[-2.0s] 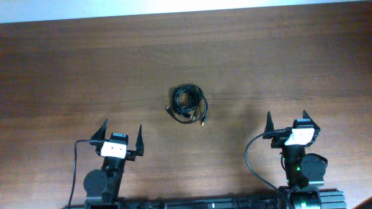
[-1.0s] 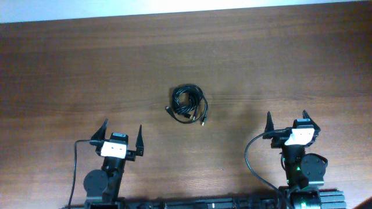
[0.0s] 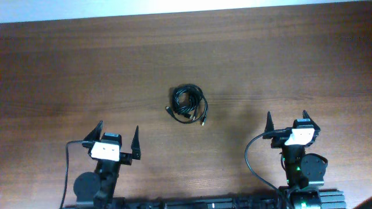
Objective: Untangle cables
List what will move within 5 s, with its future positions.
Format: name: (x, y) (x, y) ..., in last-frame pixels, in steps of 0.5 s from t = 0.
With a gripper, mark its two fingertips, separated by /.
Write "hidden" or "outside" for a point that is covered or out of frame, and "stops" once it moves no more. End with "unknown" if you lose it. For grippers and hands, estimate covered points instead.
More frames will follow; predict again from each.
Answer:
black cable bundle: (188, 103) (188, 103) (188, 103) (188, 103) (174, 103) (167, 102) (173, 99) (173, 98) (172, 99) (175, 99) (174, 104)
robot's left gripper: (104, 122)/(137, 128) (107, 108)/(139, 112) (143, 93)/(162, 94) (168, 96)/(183, 96) (163, 93)/(163, 93) (153, 92)/(153, 92) (159, 91)/(159, 91) (159, 89)/(159, 89) (159, 89)/(159, 89) (155, 89)/(155, 89) (179, 95)/(179, 95)
robot's right gripper: (269, 113)/(301, 111) (269, 113)/(301, 111) (269, 113)/(301, 111) (269, 113)/(301, 111) (269, 113)/(301, 111) (269, 113)/(301, 111) (249, 115)/(271, 107) (199, 117)/(203, 106) (182, 112)/(182, 112) (178, 112)/(178, 112) (191, 101)/(191, 101)

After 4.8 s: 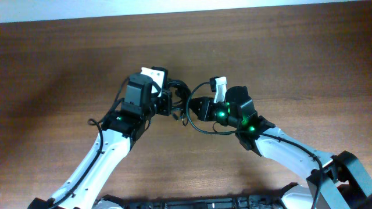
black cable bundle: (177, 100) (169, 111) (164, 116) (162, 115) (163, 113) (164, 111) (171, 106) (178, 100) (175, 100) (169, 102) (165, 102)
robot's left gripper: (168, 92)/(168, 92) (176, 98)/(176, 98) (144, 99)/(170, 100) (147, 108)/(166, 112) (138, 107)/(157, 106) (154, 110)/(156, 110) (164, 102)/(166, 102) (162, 99)/(174, 98) (156, 94)/(168, 96) (157, 99)/(160, 99) (148, 94)/(149, 93)
robot's right gripper: (188, 102)/(188, 102) (202, 91)/(214, 92) (202, 94)/(217, 93) (197, 98)/(212, 96) (197, 97)/(213, 96) (197, 100)/(213, 99) (177, 108)/(189, 103) (183, 104)/(183, 104) (183, 108)/(183, 108) (181, 110)/(184, 108) (184, 114)/(198, 111)

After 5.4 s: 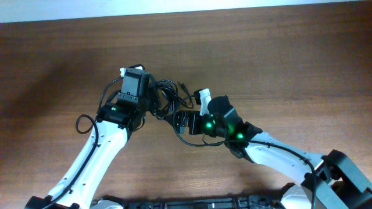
black cable bundle: (167, 98) (168, 100) (171, 98) (175, 97) (182, 98) (184, 96) (185, 95) (193, 86) (197, 80) (195, 83) (193, 84)
robot's left gripper: (149, 93)/(150, 93) (153, 95)/(153, 94) (151, 94)/(152, 94) (158, 96)/(159, 95) (164, 97)/(165, 97) (164, 98)/(164, 98) (172, 95)/(172, 95) (180, 91)/(180, 91) (158, 86)/(176, 76) (179, 88)/(185, 85) (165, 84)/(174, 80)
robot's right gripper: (167, 118)/(185, 117) (176, 97)/(194, 98) (192, 86)/(200, 105) (191, 89)/(192, 99) (191, 87)/(191, 87) (184, 104)/(184, 104) (193, 101)/(209, 99) (184, 108)/(197, 107) (198, 99)/(198, 99) (192, 104)/(192, 104) (192, 105)/(192, 105)

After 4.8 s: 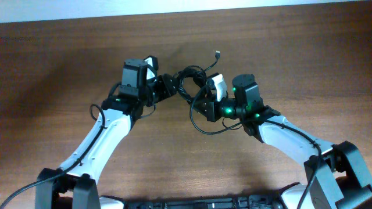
black cable bundle: (194, 83) (192, 85) (195, 92) (189, 97) (167, 111) (163, 111) (162, 111) (160, 103) (158, 95) (170, 99) (172, 101)
robot's left gripper: (170, 86)/(179, 81) (167, 88)/(175, 84) (172, 98)/(179, 95) (180, 105)/(186, 104) (153, 94)/(153, 94) (134, 93)/(161, 95) (138, 105)/(151, 103) (143, 101)/(144, 101) (138, 84)/(139, 84) (159, 92)/(159, 92) (144, 97)/(145, 96)
robot's right gripper: (192, 104)/(192, 104) (192, 106)/(192, 106) (193, 111)/(193, 111) (191, 113)/(191, 112) (185, 106)/(196, 98) (186, 105)/(200, 96) (185, 105)/(200, 96) (185, 105)/(200, 96) (167, 123)/(176, 113) (171, 99)/(179, 101) (167, 98)/(169, 98)

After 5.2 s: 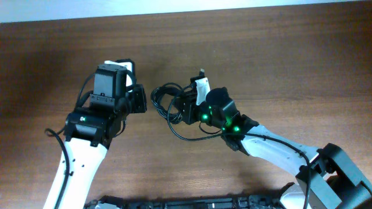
black cable bundle: (171, 101) (176, 105) (176, 104) (173, 104) (171, 107) (172, 106) (174, 105) (165, 100) (159, 96) (164, 103) (173, 115)
robot's left gripper: (131, 93)/(143, 91) (149, 97)/(160, 100) (154, 104)/(163, 107) (129, 91)/(150, 92) (134, 98)/(152, 104) (139, 100)/(154, 105) (151, 101)/(164, 106) (150, 99)/(150, 99) (135, 94)/(135, 94) (138, 94)/(138, 94) (158, 98)/(158, 98)
robot's right gripper: (173, 101)/(175, 101) (175, 104)/(176, 104) (172, 107)/(173, 106) (172, 107)/(173, 106) (172, 109)/(172, 108) (171, 109)/(171, 108) (171, 109)/(171, 108) (174, 108)/(176, 106) (172, 116)/(185, 108) (194, 107)/(194, 97) (188, 81)/(189, 77)

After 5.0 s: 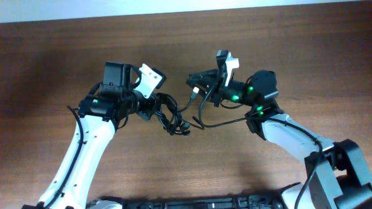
black cable bundle: (173, 115) (165, 105) (163, 100) (163, 106) (161, 110) (164, 110) (162, 106) (159, 102) (155, 114) (157, 115) (158, 115)
robot's left gripper: (158, 98)/(158, 98) (144, 87)/(144, 87) (142, 87)/(142, 87) (145, 92)/(145, 92) (146, 92)/(146, 92) (152, 91)/(152, 91) (125, 88)/(125, 88) (114, 85)/(134, 85) (135, 80)/(146, 90) (132, 83)/(147, 97) (134, 92)/(144, 102)
robot's right gripper: (188, 81)/(189, 77) (172, 112)/(172, 108) (199, 80)/(202, 75) (201, 79)/(204, 74) (178, 90)/(181, 85) (162, 107)/(164, 104) (163, 105)/(163, 105) (165, 107)/(165, 107) (162, 118)/(162, 117) stops

